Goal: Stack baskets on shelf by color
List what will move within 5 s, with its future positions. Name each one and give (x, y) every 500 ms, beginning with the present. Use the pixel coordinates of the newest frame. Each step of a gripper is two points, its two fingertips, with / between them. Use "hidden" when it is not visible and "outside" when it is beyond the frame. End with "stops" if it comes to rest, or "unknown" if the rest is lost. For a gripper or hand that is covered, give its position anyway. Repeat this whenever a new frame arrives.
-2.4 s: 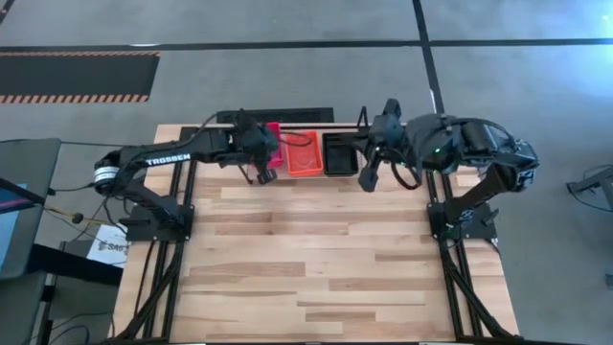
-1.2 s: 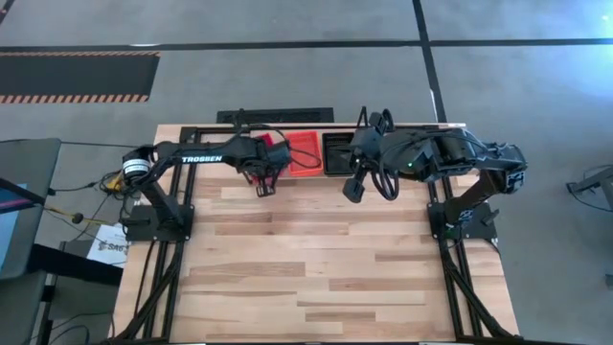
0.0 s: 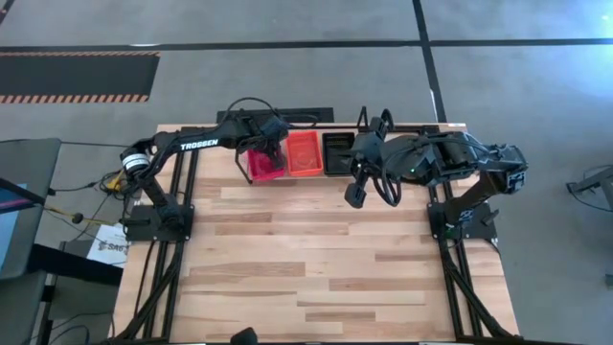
robot's left gripper: (276, 143)/(276, 143) (277, 144)/(277, 144) (263, 151)/(263, 151) (223, 175)/(223, 175) (232, 197)/(232, 197) (233, 197)/(233, 197) (233, 197)/(233, 197) (233, 197)/(233, 197) (232, 199)/(232, 199) (231, 202)/(231, 202) (232, 213)/(232, 213)
robot's right gripper: (330, 157)/(330, 157) (330, 157)/(330, 157) (345, 157)/(345, 157) (389, 176)/(389, 176) (360, 211)/(360, 211) (315, 223)/(315, 223) (327, 203)/(327, 203) (329, 187)/(329, 187) (331, 176)/(331, 176) (330, 178)/(330, 178) (341, 202)/(341, 202)

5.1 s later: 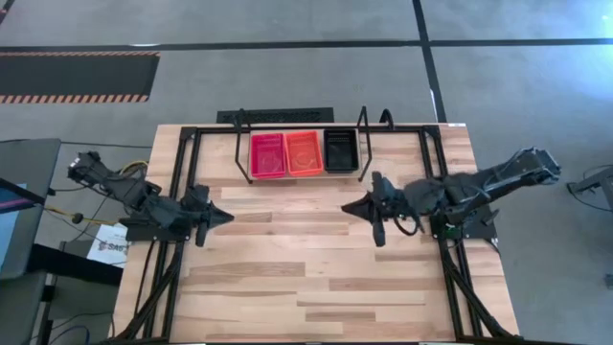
robot's left gripper: (234, 217)/(234, 217) (234, 217)/(234, 217) (232, 210)/(232, 210) (231, 216)/(231, 216) (231, 210)/(231, 210) (231, 210)/(231, 210) (231, 203)/(231, 203) (231, 203)/(231, 203) (232, 190)/(233, 191) (238, 206)/(238, 208) (239, 200)/(239, 203)
robot's right gripper: (342, 207)/(342, 207) (343, 221)/(343, 221) (355, 179)/(355, 179) (367, 176)/(366, 175) (403, 210)/(400, 208) (401, 209)/(399, 206) (399, 217)/(397, 215) (392, 219)/(390, 216) (391, 211)/(390, 208) (390, 208)/(389, 205) (387, 198)/(387, 195)

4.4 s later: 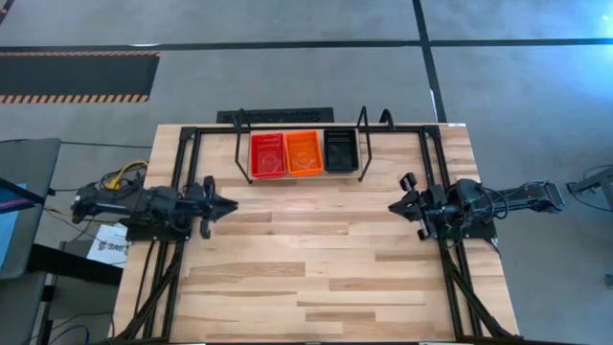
robot's right gripper: (390, 209)/(389, 206) (392, 200)/(391, 197) (381, 189)/(381, 187) (379, 191)/(379, 189) (378, 196)/(378, 193) stops

